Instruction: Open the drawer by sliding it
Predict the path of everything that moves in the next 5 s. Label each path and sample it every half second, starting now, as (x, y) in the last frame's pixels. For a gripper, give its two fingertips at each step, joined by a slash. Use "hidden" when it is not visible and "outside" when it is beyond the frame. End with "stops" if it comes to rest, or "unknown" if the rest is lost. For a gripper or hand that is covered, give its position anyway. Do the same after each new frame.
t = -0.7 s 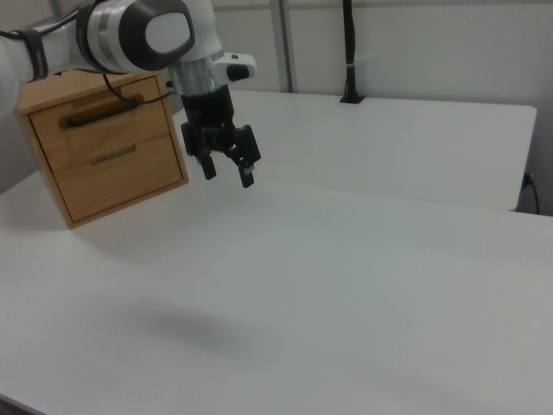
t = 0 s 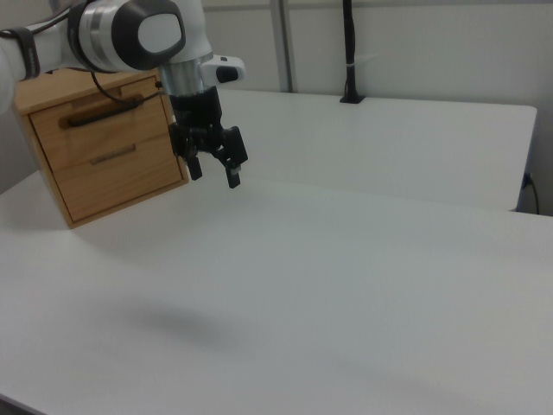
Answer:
wooden drawer with black handle: (100, 123) (100, 123) (100, 123) (100, 123) (100, 123) (100, 123) (103, 125) (112, 135) (119, 143) (124, 149) (124, 149)
gripper: (235, 186)/(200, 179) (212, 181)/(179, 165) (175, 153)/(149, 125) (127, 134)/(108, 109) (117, 130)/(104, 111) (109, 125)/(103, 115) (108, 123)/(105, 118) (121, 137)/(119, 133) (140, 157)/(137, 152) (157, 166)/(145, 148) (186, 157)/(158, 140)

